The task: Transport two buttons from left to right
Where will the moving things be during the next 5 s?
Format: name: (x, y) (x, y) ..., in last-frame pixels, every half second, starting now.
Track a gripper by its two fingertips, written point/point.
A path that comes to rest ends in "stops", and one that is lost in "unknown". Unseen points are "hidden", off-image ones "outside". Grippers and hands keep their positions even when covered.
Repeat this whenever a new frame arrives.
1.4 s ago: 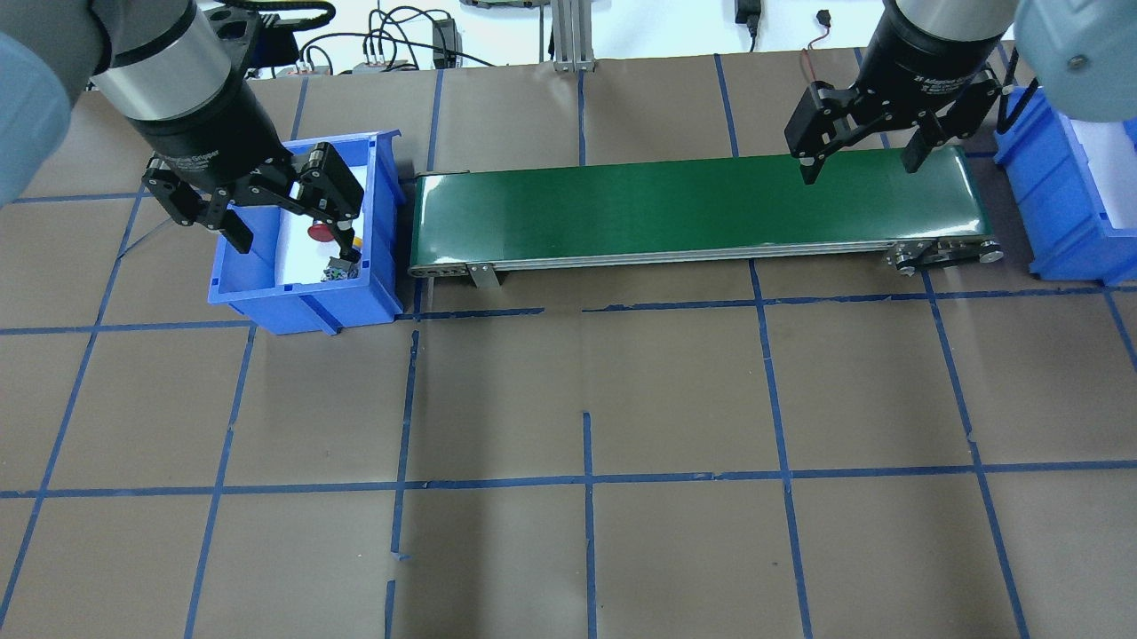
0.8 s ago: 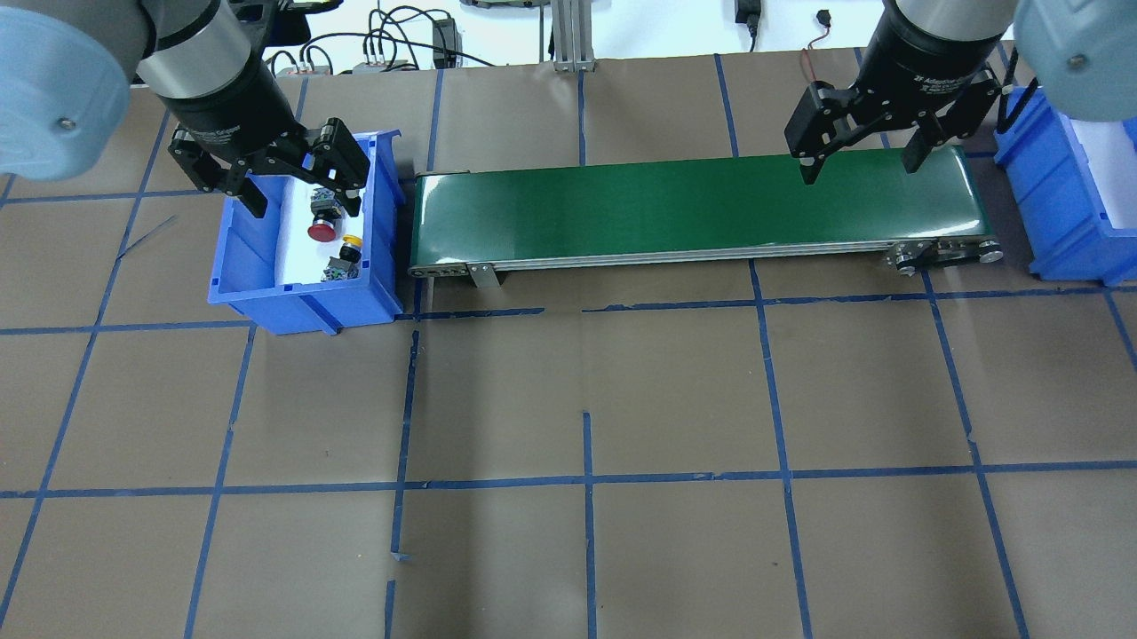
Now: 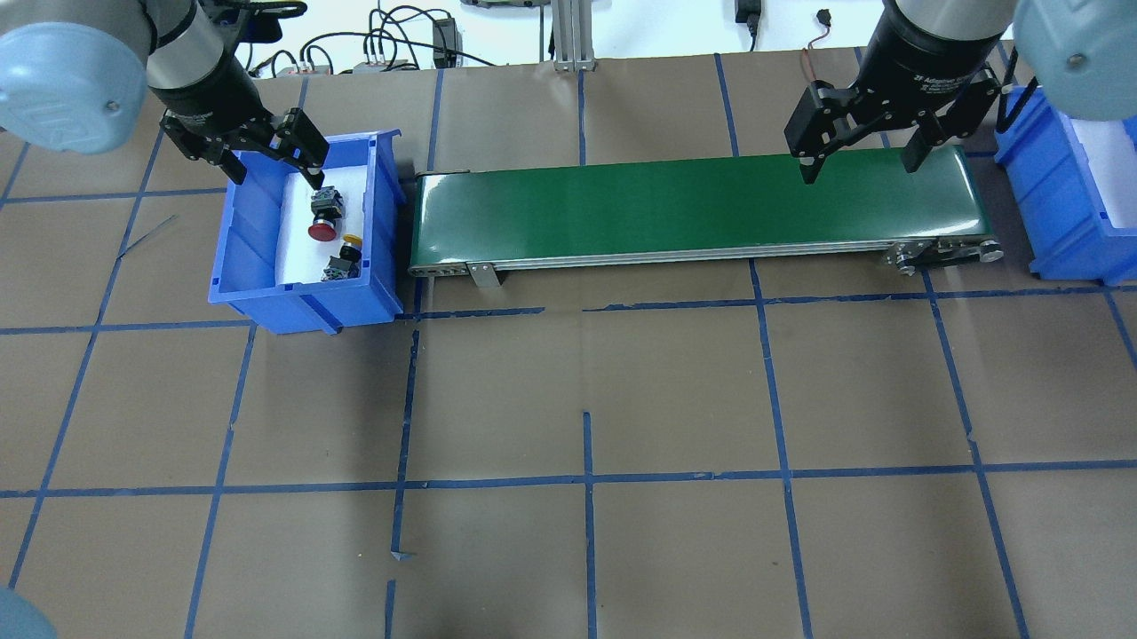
red push button: (323, 215) (323, 215) (323, 215) (323, 215) (323, 215) (323, 215) (319, 205) (294, 173) (369, 165) (463, 185) (513, 213)
robot's left gripper: (251, 174)/(319, 179) (280, 183)/(340, 188) (289, 194)/(346, 199) (293, 202)/(350, 206) (298, 209)/(353, 213) (305, 213)/(345, 216) (313, 202)/(338, 205) (280, 165)/(310, 168) (351, 160)/(385, 159) (458, 180)/(488, 179) (492, 203)/(528, 202)

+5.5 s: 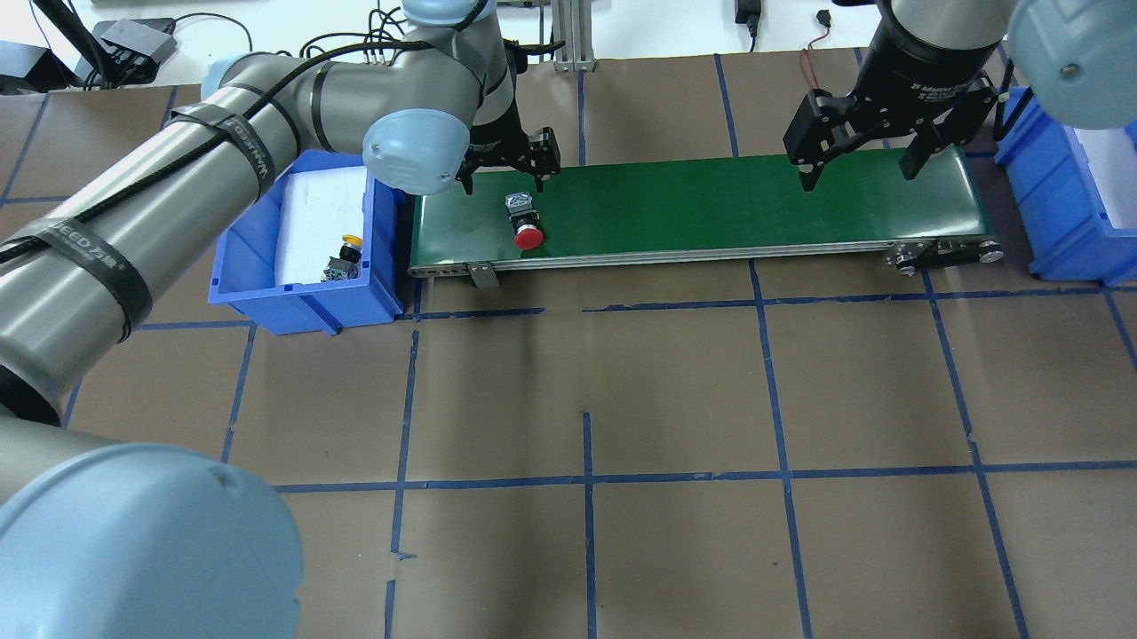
red push button: (524, 222) (534, 221) (544, 220) (552, 220) (561, 219) (570, 218) (579, 218) (588, 217) (596, 217) (605, 217) (617, 217)
robot's left gripper: (466, 181)/(529, 178) (367, 153)/(432, 154) (281, 169)/(343, 181) (266, 206)/(322, 222) (284, 228)/(323, 237) (298, 247)/(336, 255) (308, 256)/(344, 263) stops
robot's right gripper: (808, 184)/(901, 174) (808, 183)/(901, 173) (808, 177)/(902, 169) (810, 175)/(904, 165) (808, 170)/(903, 160) (807, 175)/(901, 166) (806, 178)/(900, 169) (767, 187)/(857, 177) (700, 186)/(785, 183) (672, 161)/(750, 164) (634, 153)/(705, 155)

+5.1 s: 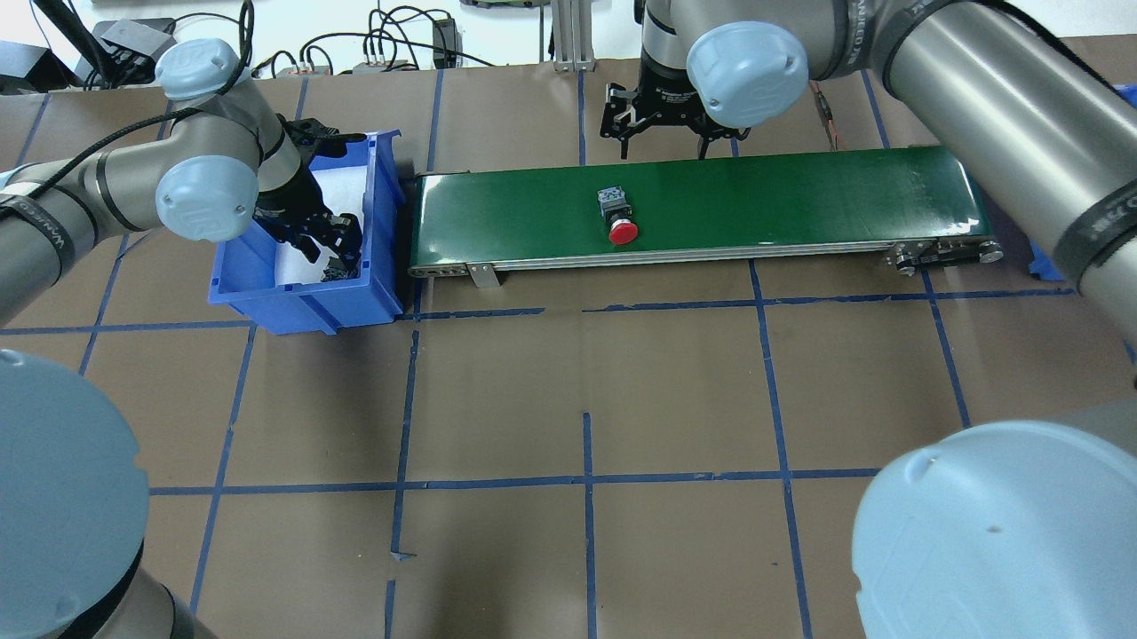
red push button: (618, 217) (623, 215) (638, 215) (646, 213) (655, 213) (664, 213) (669, 214) (710, 196) (810, 166) (949, 145) (1066, 134)
yellow push button: (345, 257) (345, 257) (341, 257) (330, 248) (318, 227) (322, 208) (383, 199) (425, 198) (445, 201) (459, 203) (471, 204)
robot's left gripper: (316, 255)/(352, 262) (319, 259)/(352, 265) (324, 259)/(346, 263) (313, 246)/(336, 250) (290, 224)/(314, 229) (305, 201)/(333, 204) (382, 192)/(410, 193) (416, 196)/(442, 197) (425, 198)/(459, 199) (395, 188)/(460, 190) (338, 179)/(416, 181)
robot's right gripper: (629, 154)/(700, 155) (610, 168)/(677, 168) (609, 180)/(674, 181) (607, 185)/(671, 185) (616, 196)/(675, 194) (631, 202)/(673, 200) (646, 208)/(673, 206) (690, 179)/(719, 177) (773, 145)/(803, 142) (915, 120)/(947, 114) (1046, 120)/(1079, 113)

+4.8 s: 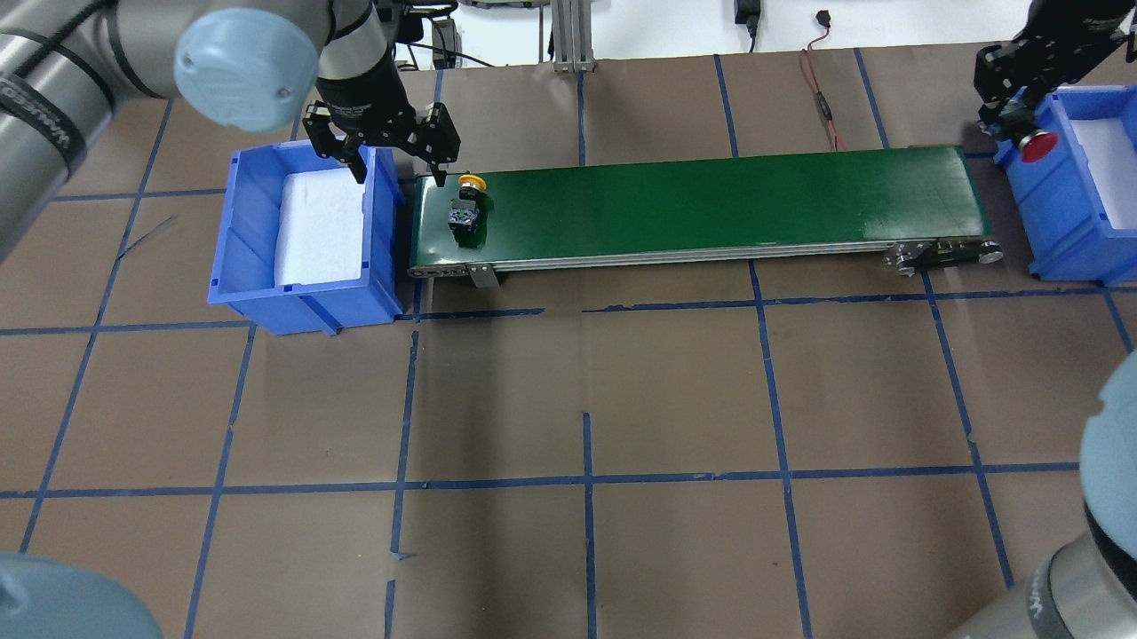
red push button: (1027, 133) (1117, 136) (1133, 148) (1133, 162) (1133, 177) (1126, 197) (1120, 206) stops
yellow push button: (467, 204) (477, 204) (483, 204) (493, 203) (501, 202) (510, 202) (519, 202) (529, 201) (539, 201) (547, 199) (556, 199)
robot's left gripper: (367, 176)/(439, 179) (286, 183)/(369, 182) (228, 205)/(317, 199) (218, 237)/(309, 230) (219, 230)/(310, 224) (216, 215)/(307, 209) stops
robot's right gripper: (992, 117)/(1025, 110) (1101, 127)/(1135, 120) outside (1135, 161)/outside (1118, 166)/outside (1098, 180)/(1126, 175) (1093, 189)/(1120, 184) (1100, 192)/(1128, 187) (1097, 191)/(1130, 185) (1102, 186)/outside (1131, 168)/outside

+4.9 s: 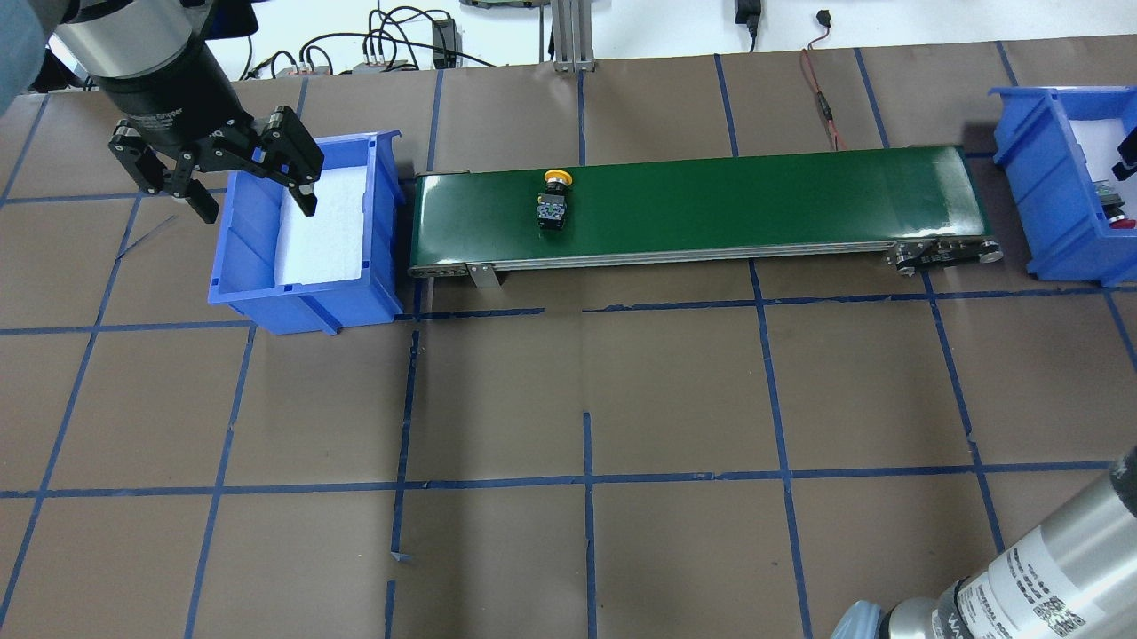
yellow push button: (554, 199) (563, 199) (572, 199) (582, 198) (592, 197) (602, 197) (610, 197) (619, 196) (629, 195) (638, 195) (646, 195)
robot's right gripper: (1124, 172)/outside outside (1002, 120)/(1057, 109) (877, 135)/(932, 130) (758, 157)/(816, 159) (690, 190)/(749, 193) (661, 195)/(719, 202) (643, 191)/(699, 200) (628, 193)/(682, 202) stops

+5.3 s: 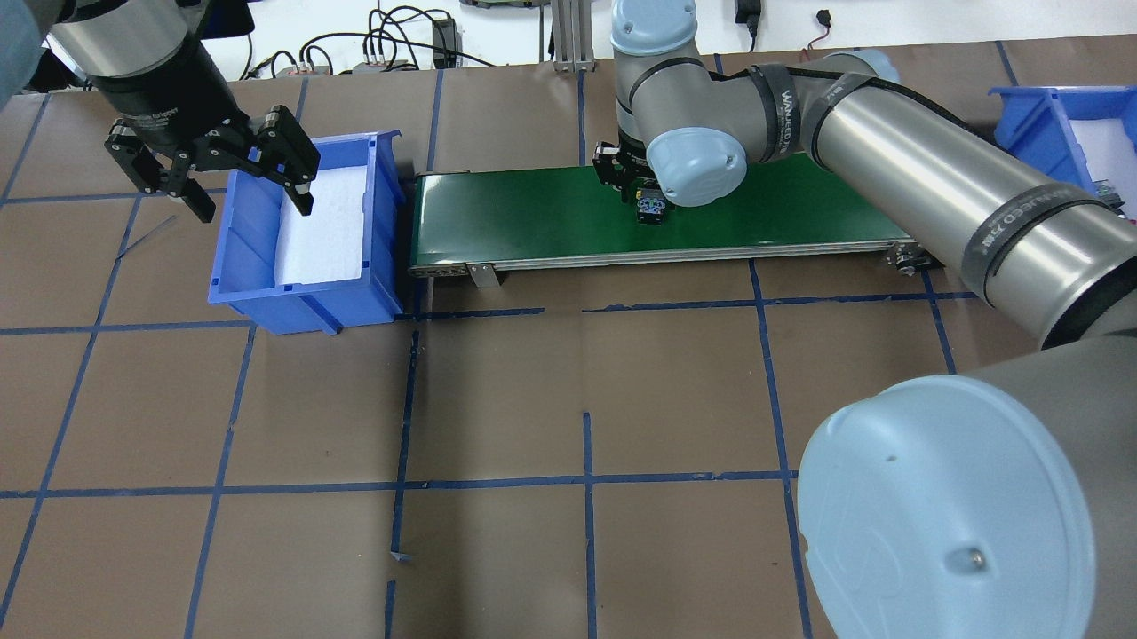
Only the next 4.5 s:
yellow push button: (652, 195) (671, 189) (731, 170) (854, 151) (975, 146) hidden hidden hidden hidden (1112, 131)
robot's right gripper: (628, 197)/(675, 204) (661, 193)/(686, 195) (715, 174)/(742, 173) (838, 155)/(867, 150) (980, 150)/(1011, 142) (1122, 159)/outside outside outside (1135, 127)/outside (1107, 140)/(1131, 134)

